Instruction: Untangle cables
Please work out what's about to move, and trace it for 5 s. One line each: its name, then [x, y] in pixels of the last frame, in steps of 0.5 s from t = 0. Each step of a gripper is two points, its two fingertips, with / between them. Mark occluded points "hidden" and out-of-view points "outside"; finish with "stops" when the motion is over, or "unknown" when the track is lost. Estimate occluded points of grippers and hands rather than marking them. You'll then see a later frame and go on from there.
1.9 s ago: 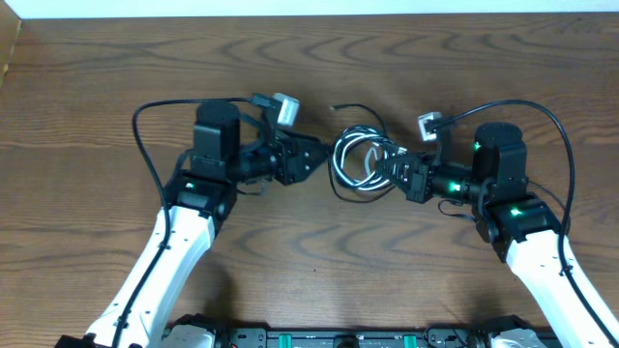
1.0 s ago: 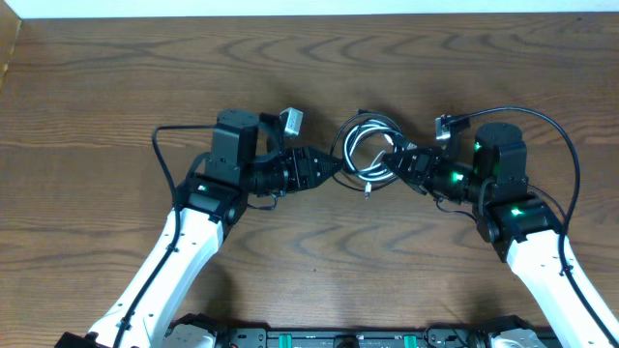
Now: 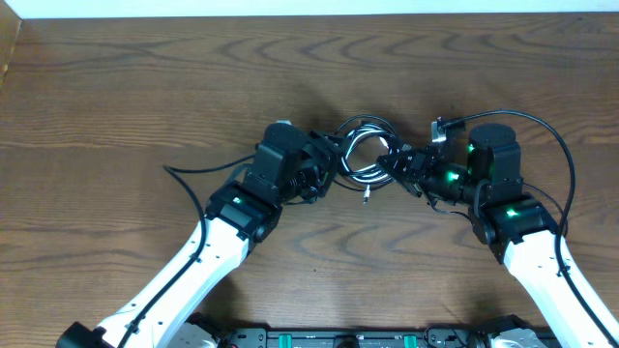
white cable: [368, 157] [367, 154] [359, 188] [351, 193] [350, 205] [350, 217] [345, 192] [340, 166] [337, 164] [338, 175] [341, 174]
black cable: [366, 151] [368, 149] [363, 175] [359, 185] [357, 198] [354, 211] [350, 184] [345, 157] [343, 154] [344, 163] [350, 164]
robot's left gripper: [339, 162]/[349, 140] [352, 158]/[353, 156] [339, 182]/[342, 181] [328, 191]/[330, 191] [338, 199]/[340, 199] [346, 202]/[347, 202] [332, 163]/[334, 163] [324, 136]/[325, 136] [331, 152]/[332, 153] [326, 158]/[327, 159] [336, 179]/[337, 180]
robot's right gripper: [379, 162]/[379, 162] [379, 162]/[379, 162] [390, 187]/[394, 192] [395, 175]/[407, 180] [370, 177]/[381, 178] [366, 180]/[375, 180] [366, 193]/[373, 193] [369, 179]/[378, 180] [368, 154]/[375, 159] [363, 146]/[375, 155] [354, 148]/[373, 144]

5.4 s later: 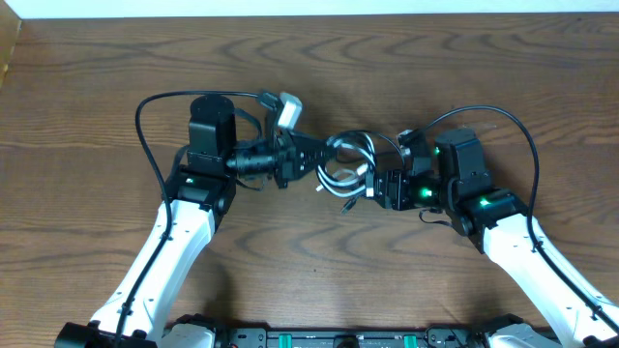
white cable: [345, 168] [335, 153] [325, 138] [324, 141] [329, 157] [340, 163] [347, 167] [347, 169] [348, 168] [348, 168] [353, 172]
black cable: [357, 161] [348, 156] [338, 150] [337, 153] [341, 160] [352, 163] [357, 166] [355, 168] [355, 166] [356, 165] [361, 170]
robot's left gripper: [333, 145]/[334, 146] [307, 117]/[308, 116] [298, 110]/[299, 109] [312, 122]/[313, 122] [321, 137]/[322, 137] [333, 144]/[334, 144] [340, 147]/[342, 148] [343, 154]/[345, 154] [335, 153]/[337, 153] [328, 147]/[329, 147] [342, 157]/[344, 157]
robot's right gripper: [362, 185]/[377, 184] [348, 200]/[360, 198] [345, 209]/[366, 208] [356, 203]/[381, 203] [359, 182]/[376, 180] [357, 183]/[373, 181] [364, 185]/[364, 185] [360, 187]/[360, 187] [362, 196]/[362, 196] [362, 197]/[362, 197] [374, 187]/[386, 187]

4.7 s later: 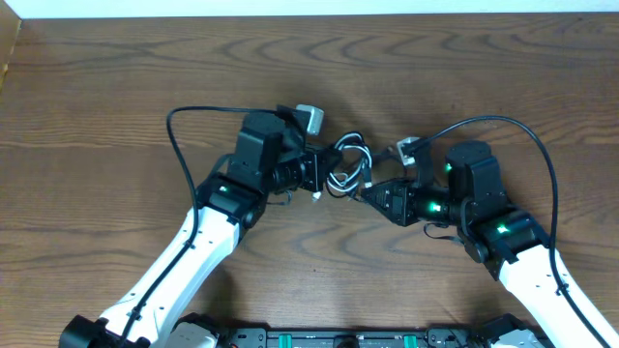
white cable: [348, 167] [356, 175] [355, 176] [356, 176] [359, 179] [361, 181] stops
black cable: [356, 164] [364, 173] [364, 174] [364, 174] [366, 177] [369, 180] [371, 183] stops
robot's left gripper: [339, 154]/[341, 155] [348, 161]/[349, 162] [350, 164]/[351, 164] [350, 164]/[351, 165] [357, 173]/[359, 173] [355, 170]/[356, 170] [358, 172]/[360, 173] [360, 175]/[361, 176] [358, 169]/[359, 169] stops
robot's right gripper: [363, 193]/[368, 192] [374, 191]/[384, 191] [370, 196]/[370, 196] [358, 187]/[358, 187] [362, 181]/[365, 180] [396, 177]/[411, 174] [392, 178]/[406, 177] [389, 184]/[403, 182] [376, 201]/[386, 200] [380, 199]/[392, 199] [382, 193]/[390, 195]

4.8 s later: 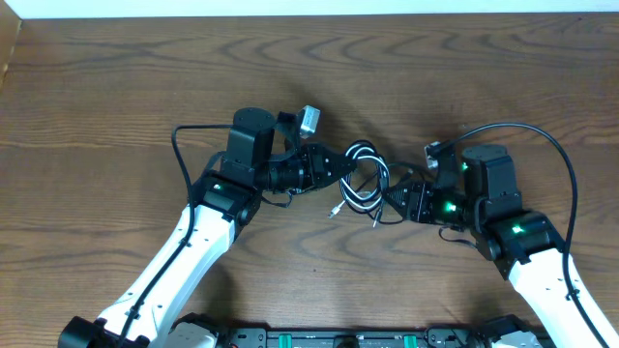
white cable: [363, 182] [363, 182] [364, 182] [364, 181] [372, 179] [381, 177] [384, 174] [386, 182] [389, 189] [383, 193] [377, 195]
black cable: [374, 182] [375, 182] [375, 181] [374, 179] [380, 177] [389, 172] [393, 167] [395, 170] [398, 174] [390, 177] [382, 179]
robot's left gripper: [354, 165]/[355, 165] [355, 166]/[356, 166] [355, 166]/[356, 166] [355, 167]/[356, 166] [374, 170]/[375, 170] [385, 170]/[386, 170] [375, 164]/[376, 164] [362, 156]/[363, 157] [350, 162]/[355, 162] [332, 165]/[341, 163] [344, 203]/[356, 205]
robot's right gripper: [383, 193]/[393, 195] [380, 195]/[385, 197] [381, 193]/[381, 193] [378, 184]/[378, 184] [374, 175]/[374, 175] [381, 170]/[384, 172] [382, 168]/[393, 171] [408, 179]/[425, 186] [401, 180]/[419, 187] [390, 178]/[405, 184] [372, 166]/[385, 171]

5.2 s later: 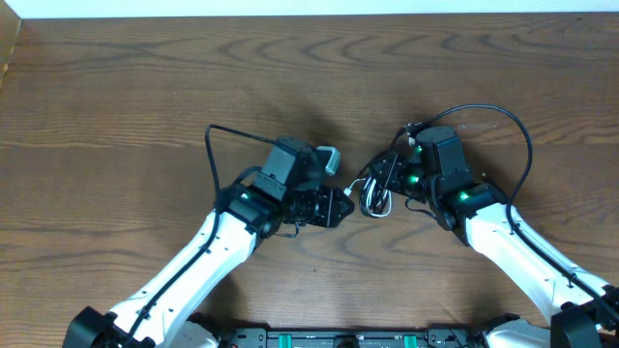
white cable: [375, 195] [378, 196] [388, 197] [384, 194] [367, 185] [360, 182] [375, 187] [386, 193] [377, 200] [370, 200] [369, 200]
black cable: [380, 180] [382, 180] [387, 178] [385, 178] [379, 176] [375, 179] [385, 183] [390, 183] [378, 188] [371, 189] [371, 189]
robot's left gripper: [341, 205]/[354, 208] [348, 202]/[367, 204] [374, 205]/[394, 208] [383, 205]/[384, 205] [353, 189]/[354, 189] [303, 159]/[304, 159] [268, 147]/[270, 146] [295, 165]/[309, 159] [326, 179]/[354, 175] [324, 182]/[352, 178] [338, 186]/[366, 185]
robot's right gripper: [371, 165]/[383, 169] [374, 167]/[384, 172] [382, 165]/[393, 170] [381, 166]/[392, 172] [393, 191]/[394, 191] [406, 202]/[406, 202] [445, 211]/[445, 211] [390, 179]/[391, 179] [378, 181]/[390, 181] [405, 189]/[438, 203] [406, 196]/[434, 205]

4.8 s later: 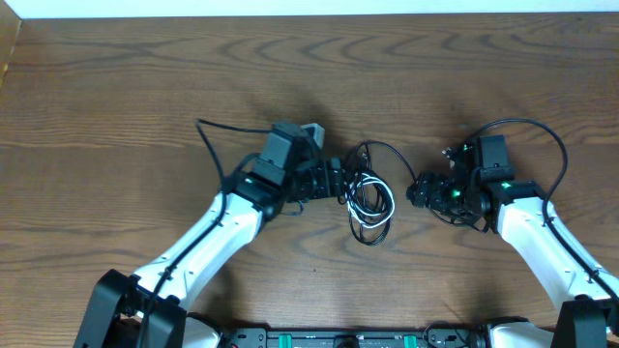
white cable: [369, 200] [367, 200] [364, 200] [355, 199] [347, 197] [346, 197] [344, 196] [340, 192] [336, 189] [333, 208] [347, 220]
black cable: [371, 189] [369, 189] [364, 189] [351, 190] [336, 193] [333, 194] [332, 195] [330, 195] [328, 196] [327, 207] [336, 210]
robot's left gripper: [327, 180]/[357, 177] [333, 188]/[335, 188] [322, 189]/[323, 189] [280, 182]/[309, 171] [257, 175]/[289, 158] [257, 175]/[289, 158] [257, 175]/[289, 158] [257, 177]/[289, 160] [268, 176]/[305, 157] [277, 172]/[314, 153] [277, 171]/[313, 153]
robot's right gripper: [408, 193]/[440, 205] [397, 203]/[416, 207] [370, 185]/[382, 184] [346, 197]/[357, 193] [335, 200]/[342, 197] [332, 205]/[337, 202] [333, 202]/[339, 198] [337, 207]/[337, 207] [332, 179]/[332, 179] [330, 194]/[330, 194] [349, 182]/[349, 182]

